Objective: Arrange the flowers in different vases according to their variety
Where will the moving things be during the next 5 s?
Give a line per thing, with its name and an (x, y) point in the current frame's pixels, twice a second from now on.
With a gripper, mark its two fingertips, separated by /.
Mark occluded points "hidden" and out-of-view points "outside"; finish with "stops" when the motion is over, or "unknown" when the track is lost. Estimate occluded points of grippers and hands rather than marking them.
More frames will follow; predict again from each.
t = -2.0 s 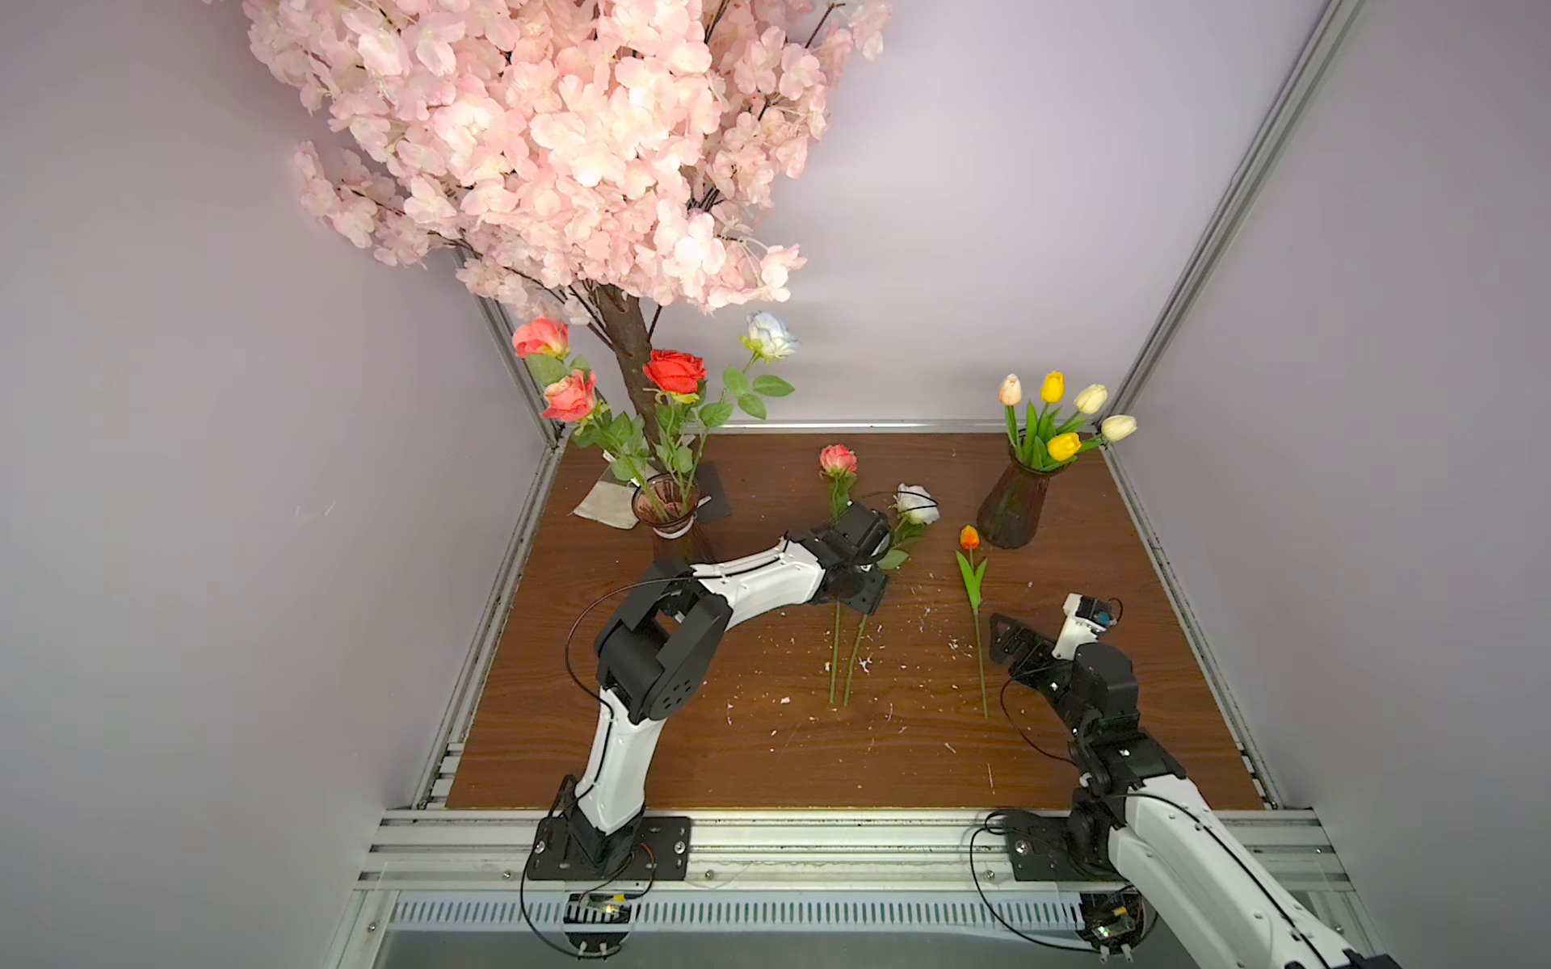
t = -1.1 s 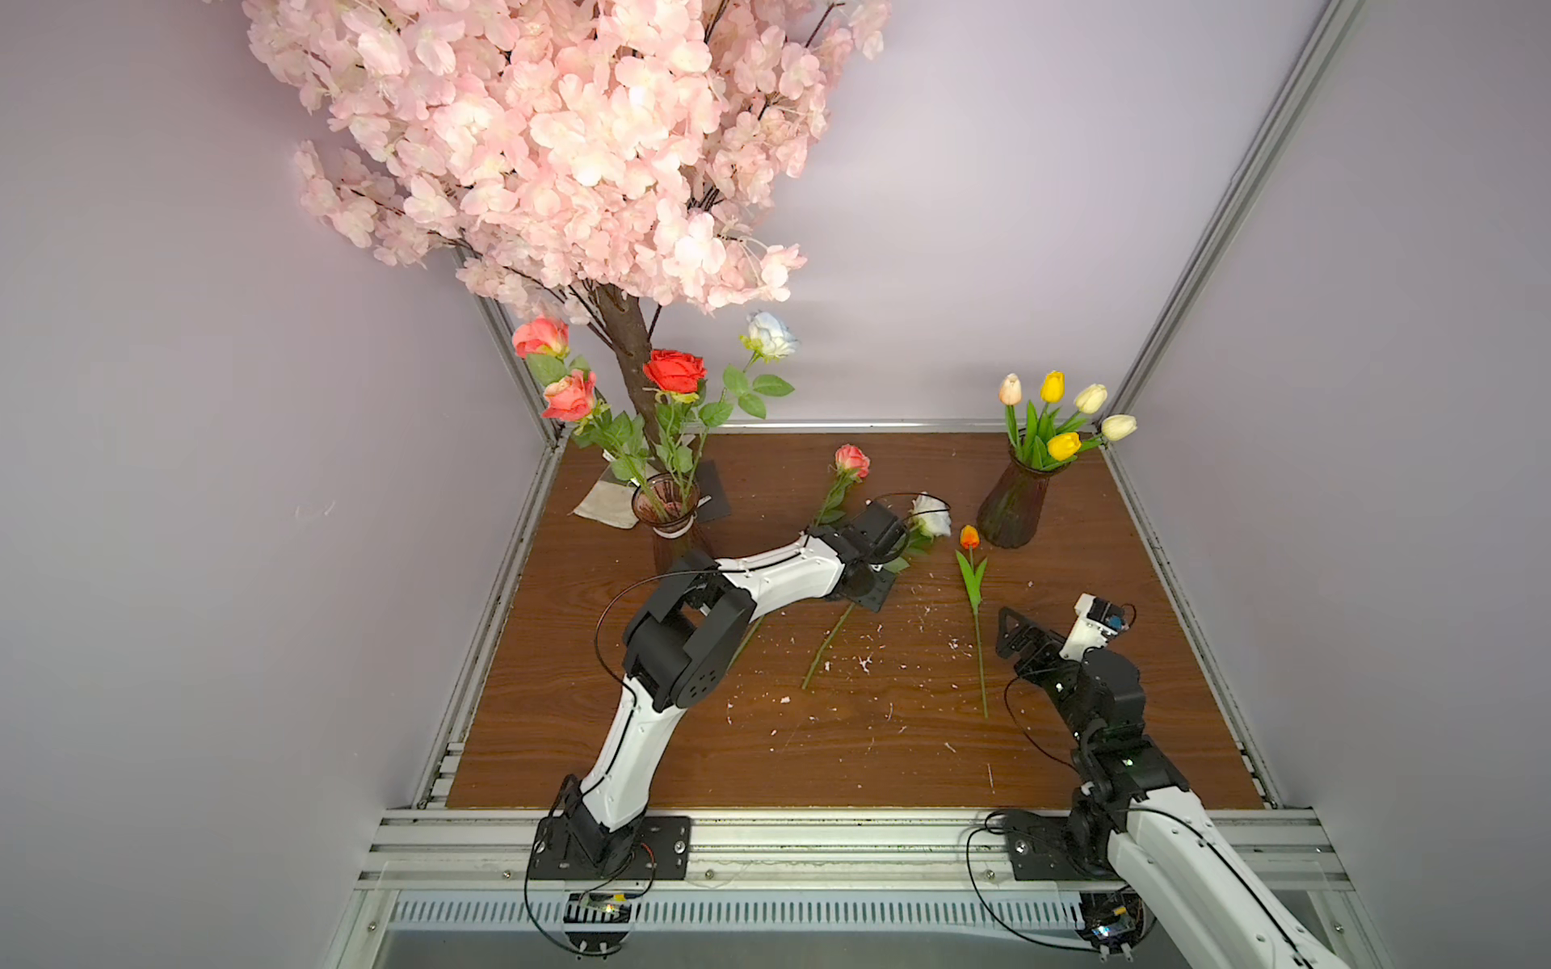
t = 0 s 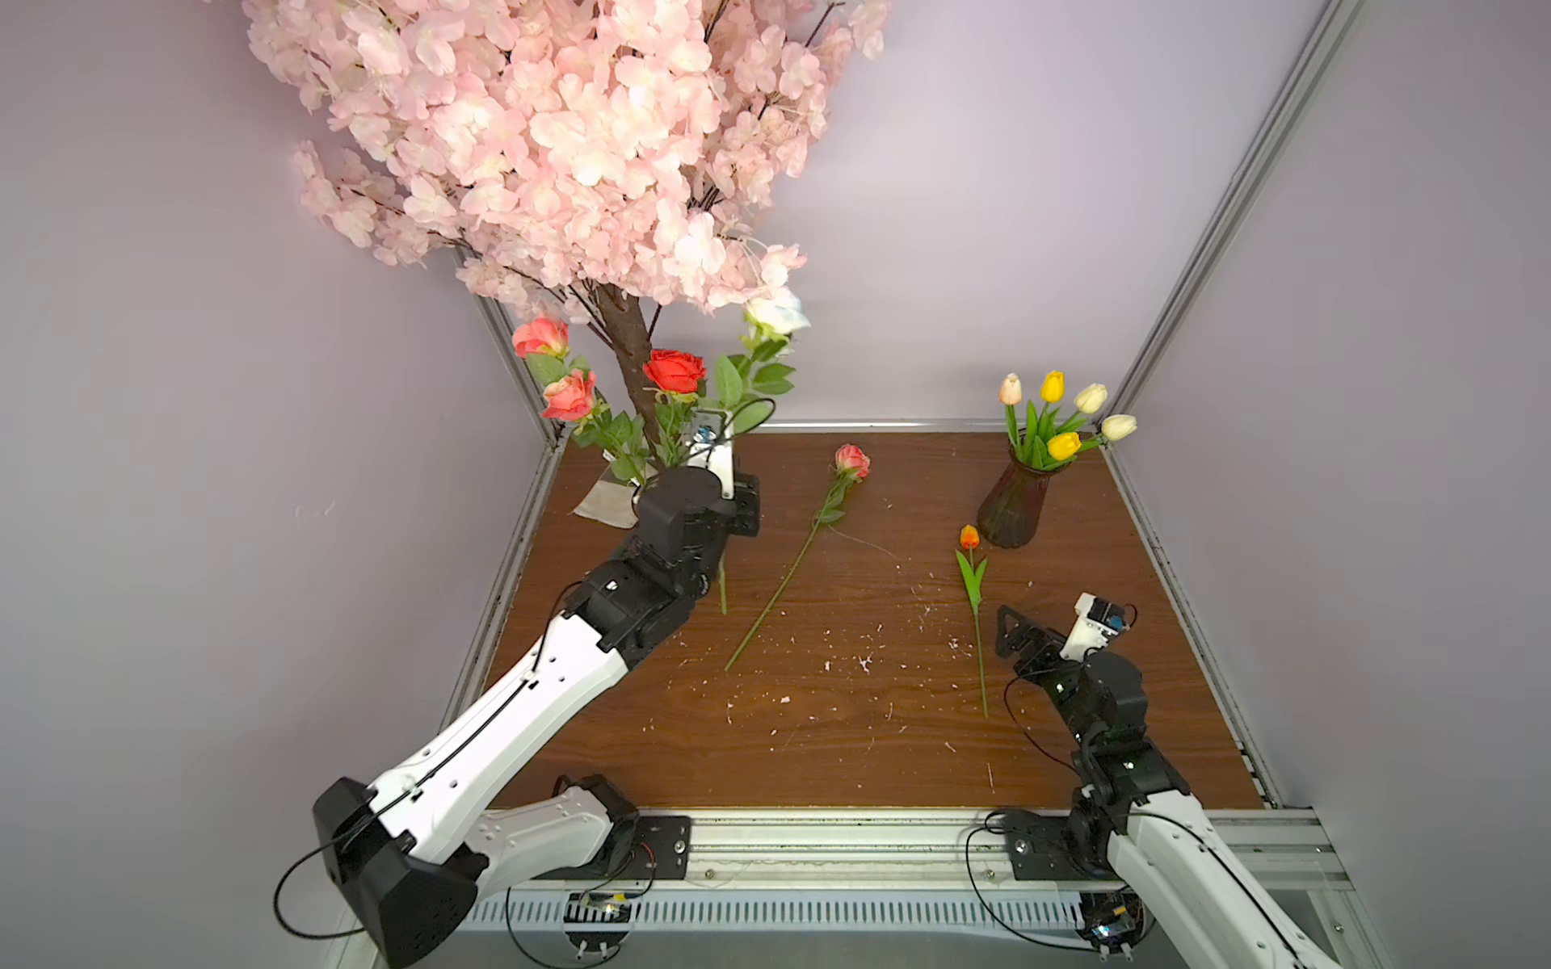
white rose: (744, 431) (655, 397) (656, 411) (559, 464) (580, 386) (602, 372) (628, 408) (654, 453) stops
left gripper: (725, 492)/(734, 494) (654, 444)/(664, 446) (640, 452)/(650, 455) (581, 505)/(591, 507) (617, 457)/(626, 457) (635, 436)/(645, 436) (648, 454)/(657, 454) (656, 474)/(674, 476) (650, 468)/(704, 479) (692, 527)/(745, 532) (722, 567)/(775, 567)

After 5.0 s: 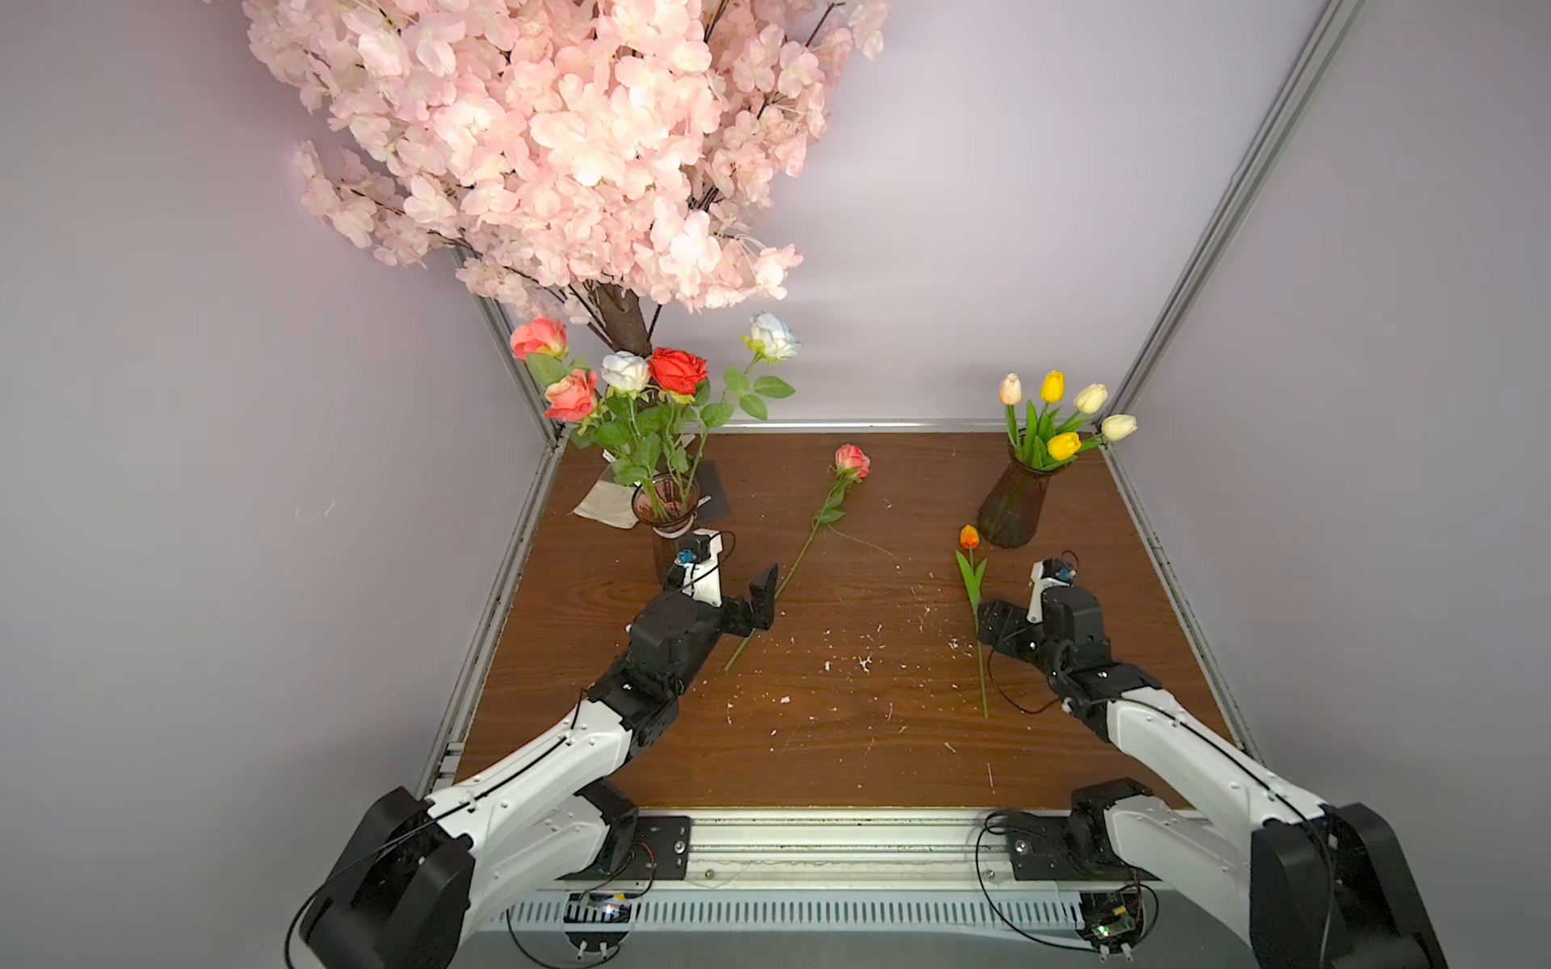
orange tulip: (974, 601) (974, 601) (974, 601) (973, 601) (969, 601) (957, 595) (944, 568) (990, 435) (1036, 334) (1064, 318) (1047, 361)
right gripper: (979, 610)/(1015, 610) (959, 604)/(1001, 604) (945, 606)/(993, 607) (946, 608)/(988, 610) (957, 609)/(976, 610) (955, 607)/(965, 607) (945, 585)/(955, 585) (981, 471)/(991, 471) (1017, 391)/(1027, 392) (1037, 386)/(1047, 388) (1031, 391)/(1046, 396)

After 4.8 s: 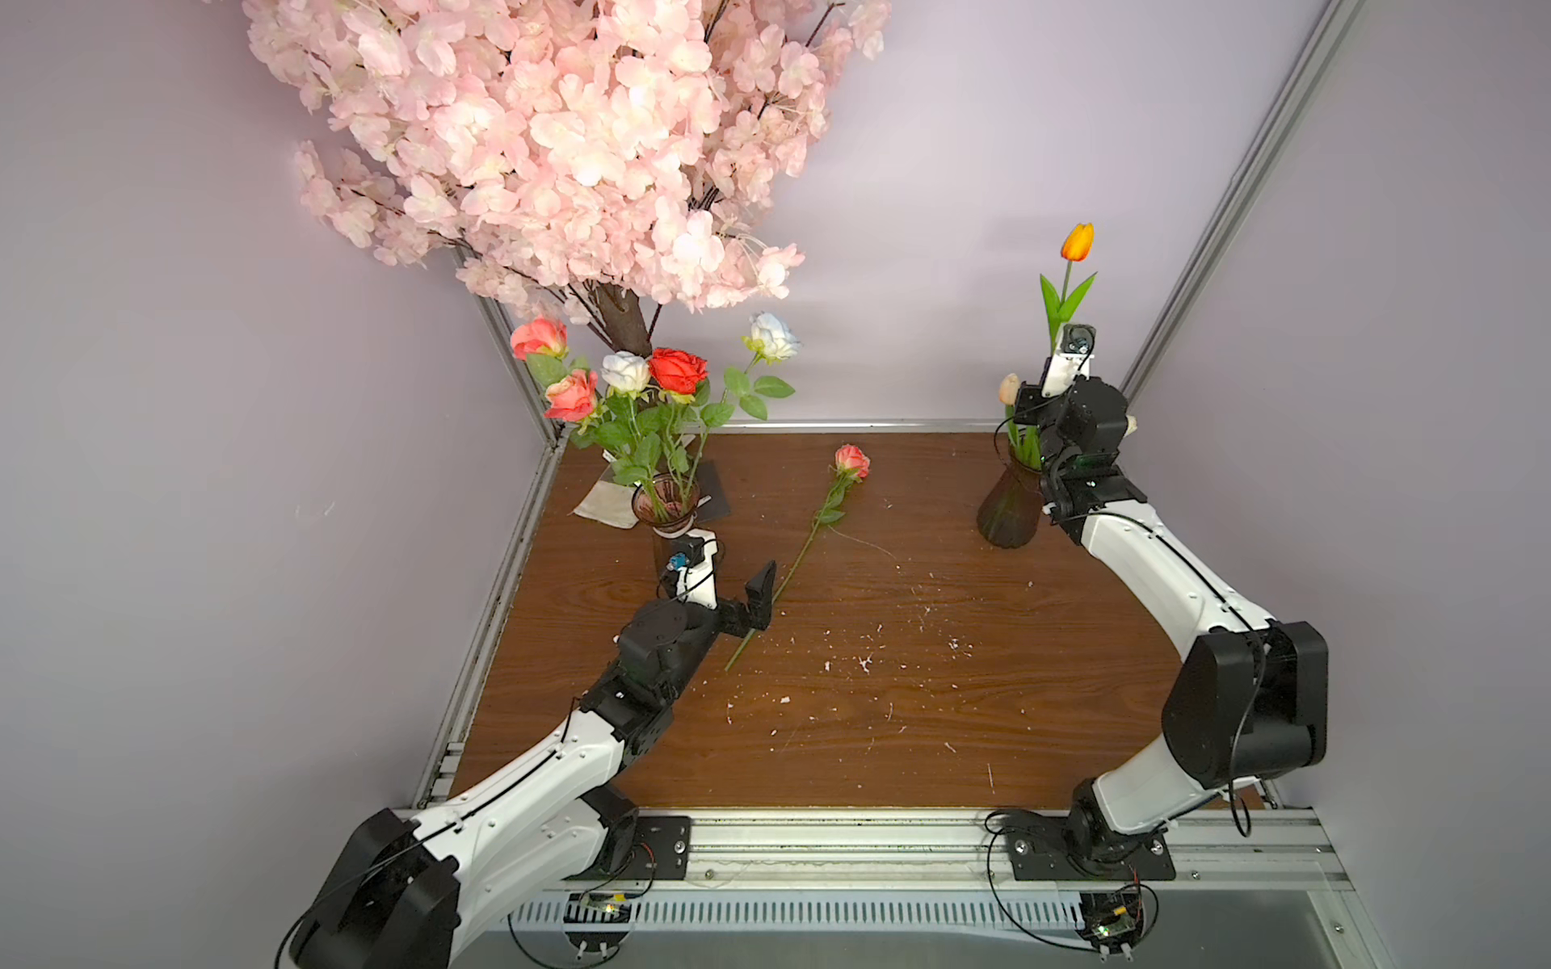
pink rose: (805, 545) (805, 545) (805, 545) (805, 545) (805, 545) (806, 544) (809, 540) (811, 536) (822, 514) (797, 478) (730, 472)
orange tulip: (1054, 334) (1033, 414) (1024, 447) stops
left gripper: (720, 562)/(773, 562) (725, 565)/(778, 567) (733, 564)/(785, 569) (751, 558)/(799, 565) (780, 548)/(820, 559) (800, 541)/(830, 554) (806, 536)/(827, 547) (813, 531)/(824, 539) (826, 513)/(835, 518) (793, 495)/(803, 499) (728, 514)/(737, 515)
right gripper: (1032, 392)/(1042, 395) (1027, 389)/(1053, 398) (1026, 435)/(1064, 440) (1013, 530)/(1061, 529) (989, 608)/(1044, 610) stops

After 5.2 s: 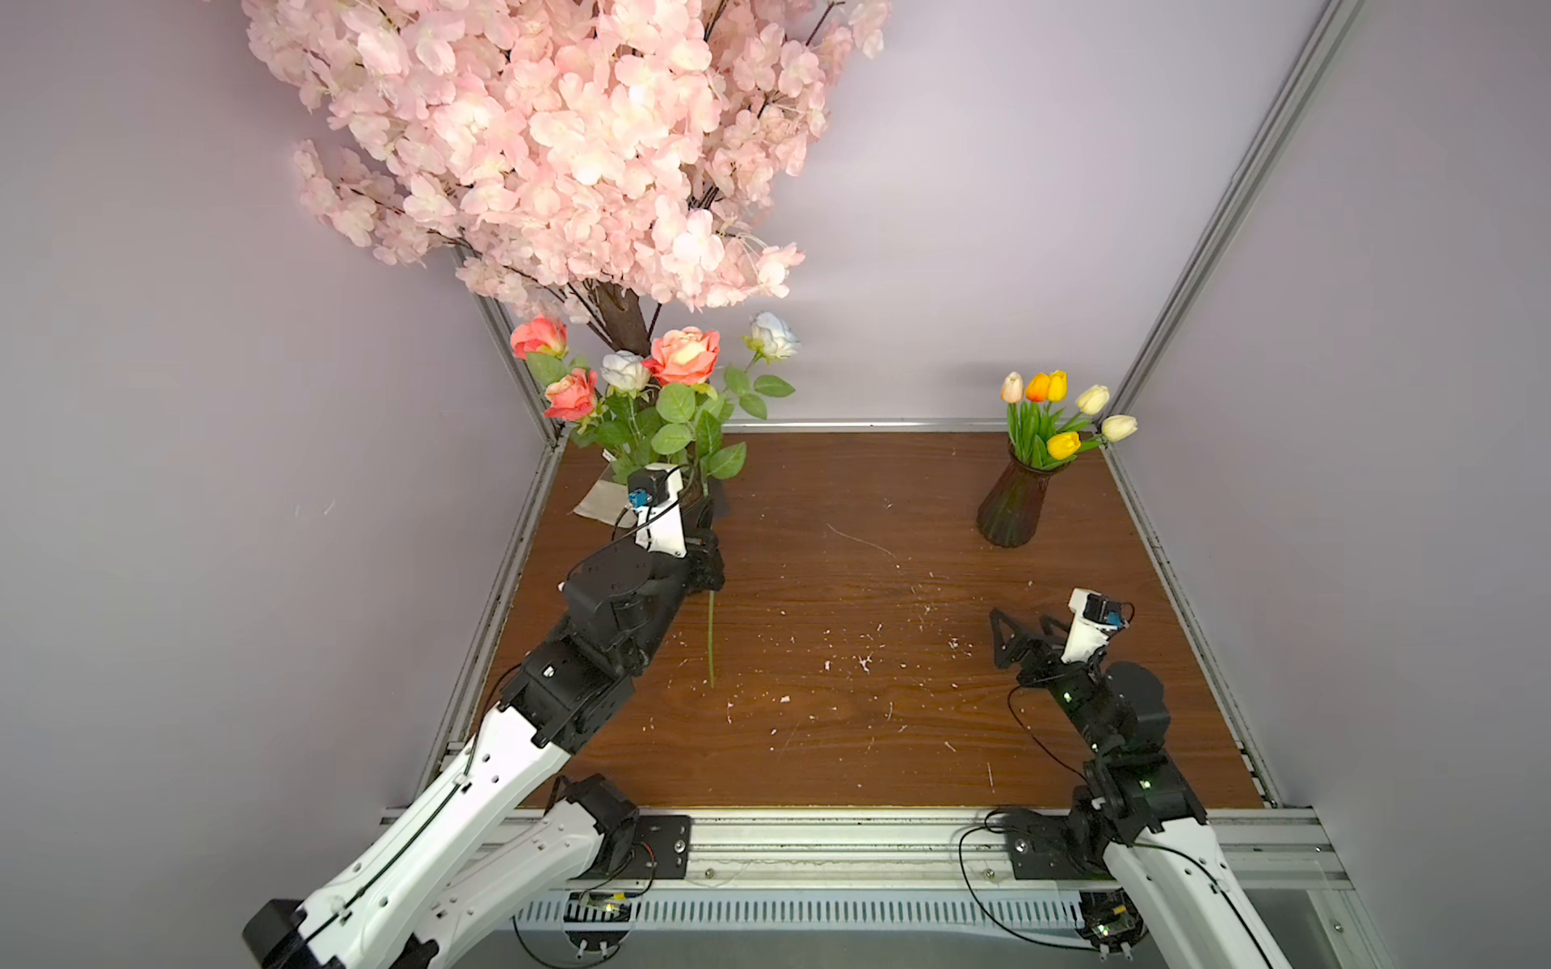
pink rose: (698, 480) (620, 429) (558, 344) (557, 342) (596, 395) (635, 448) stops
left gripper: (700, 531)/(710, 531) (648, 480)/(657, 479) (608, 409)/(618, 405) (608, 399)/(617, 395) (631, 426)/(641, 424) (654, 453)/(664, 453) (618, 479)/(675, 477) (592, 551)/(654, 545) (605, 588)/(665, 583) (602, 597)/(670, 594) (597, 585)/(675, 586)
right gripper: (994, 613)/(1044, 618) (996, 610)/(1047, 618) (996, 610)/(1047, 618) (995, 612)/(1046, 618) (995, 613)/(1045, 619) (994, 615)/(1044, 620) (988, 600)/(1042, 597) (998, 585)/(1054, 581) (1005, 580)/(1065, 580) (1016, 583)/(1084, 587) (1010, 580)/(1086, 585)

